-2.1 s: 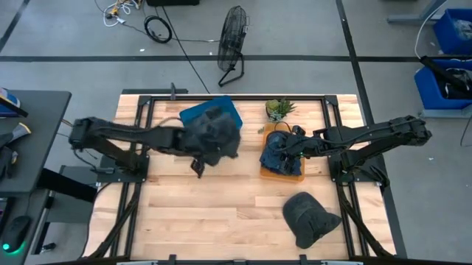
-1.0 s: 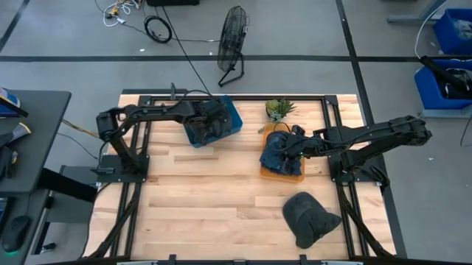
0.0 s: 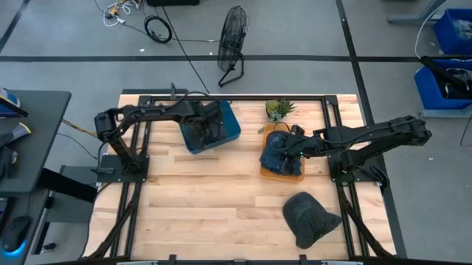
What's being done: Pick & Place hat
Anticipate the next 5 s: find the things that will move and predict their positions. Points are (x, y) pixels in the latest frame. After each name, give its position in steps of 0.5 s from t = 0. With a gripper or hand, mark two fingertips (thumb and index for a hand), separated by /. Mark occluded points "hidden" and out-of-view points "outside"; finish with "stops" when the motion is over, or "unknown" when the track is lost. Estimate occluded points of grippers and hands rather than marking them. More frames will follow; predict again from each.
dark gray cap: (309, 219) (309, 219) (309, 219) (309, 219) (309, 219) (310, 218) (304, 211) (287, 213) (267, 193) (256, 185) (256, 184)
robot's left gripper: (213, 135)/(212, 136) (206, 140)/(205, 142) (210, 137)/(208, 142) (210, 132)/(208, 139) (216, 120)/(215, 127) (214, 116)/(214, 123) (214, 116)/(214, 123) (215, 116)/(215, 123) (220, 125)/(219, 131) (236, 136)/(234, 142) (244, 149)/(240, 156)
robot's right gripper: (274, 155)/(276, 146) (274, 155)/(277, 146) (274, 158)/(276, 150) (284, 176)/(285, 167) (304, 209)/(302, 200) (310, 221)/(308, 215) (306, 215)/(303, 207) (290, 210)/(290, 210) (270, 191)/(270, 191) (261, 179)/(261, 179) (263, 175)/(263, 175)

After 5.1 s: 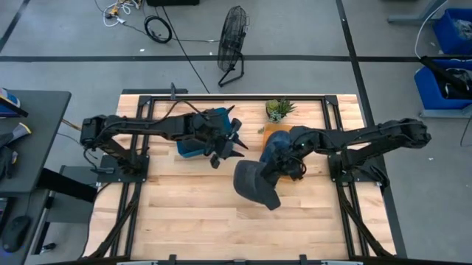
dark gray cap: (257, 183) (253, 181) (254, 180) (254, 180) (254, 182) (254, 180) (248, 161) (231, 141) (217, 129) (213, 127) (209, 129)
navy blue cap: (281, 154) (281, 154) (281, 154) (281, 154) (281, 154) (281, 154) (278, 152) (272, 149) stops
orange tray: (283, 152) (283, 152) (283, 152) (283, 152) (283, 152) (283, 152) (280, 152) (274, 150) stops
robot's left gripper: (248, 149)/(244, 156) (239, 145)/(235, 152) (235, 158)/(231, 164) (239, 163)/(234, 169) (240, 165)/(238, 167) (239, 158)/(238, 158) (227, 144)/(227, 145) (203, 124)/(203, 125) (198, 117)/(198, 118) (190, 112)/(189, 112) (191, 117)/(191, 118)
robot's right gripper: (262, 176)/(262, 176) (258, 175)/(258, 175) (259, 174)/(259, 174) (259, 173)/(259, 173) (260, 173)/(259, 173) (259, 171)/(258, 169) (260, 152)/(259, 150) (263, 154)/(262, 152) stops

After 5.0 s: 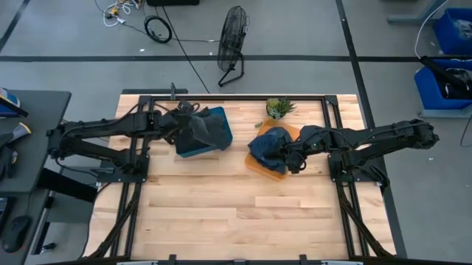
dark gray cap: (198, 132) (198, 127) (198, 126) (198, 126) (198, 126) (198, 126) (196, 123) (195, 121) (186, 116) (180, 113) (178, 113)
dark gray cap: (209, 129) (206, 126) (206, 124) (206, 124) (206, 124) (206, 124) (205, 124) (203, 121) (193, 114) (185, 110) (183, 110)
teal plastic bin: (202, 132) (201, 127) (201, 126) (201, 126) (201, 126) (201, 126) (199, 122) (198, 121) (187, 116) (180, 113) (178, 113)
robot's left gripper: (191, 117)/(191, 118) (194, 113)/(193, 114) (195, 112)/(193, 117) (193, 110)/(192, 117) (202, 130)/(204, 138) (225, 142)/(225, 149) (222, 130)/(222, 134) (215, 124)/(216, 127) (202, 115)/(202, 117) (195, 109)/(195, 109) (199, 112)/(199, 112)

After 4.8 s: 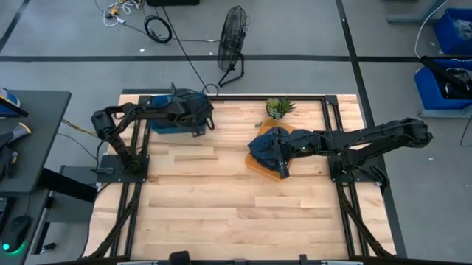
robot's left gripper: (200, 116)/(200, 116) (189, 100)/(189, 100) (173, 108)/(173, 108) (175, 105)/(175, 105) (193, 101)/(193, 101) (189, 101)/(189, 101) (191, 105)/(191, 105) (185, 105)/(185, 105) (183, 125)/(183, 125) (181, 133)/(181, 133) (182, 140)/(182, 140)
robot's right gripper: (260, 159)/(259, 152) (260, 159)/(259, 152) (260, 159)/(259, 153) (260, 159)/(259, 153) (260, 159)/(259, 153) (261, 160)/(260, 153) (261, 160)/(260, 153) (264, 157)/(264, 150) (296, 148)/(296, 145) (304, 142)/(304, 139) (295, 146)/(295, 143)

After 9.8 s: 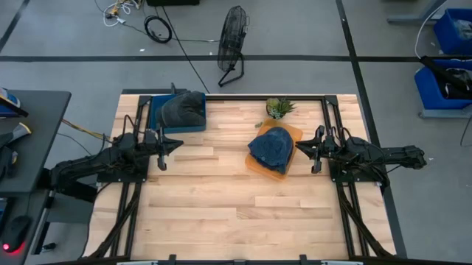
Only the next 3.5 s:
human hand: outside outside outside outside (1, 233)/(9, 226) (3, 232)/(12, 225) (6, 232)/(16, 223) (8, 232)/(19, 222)

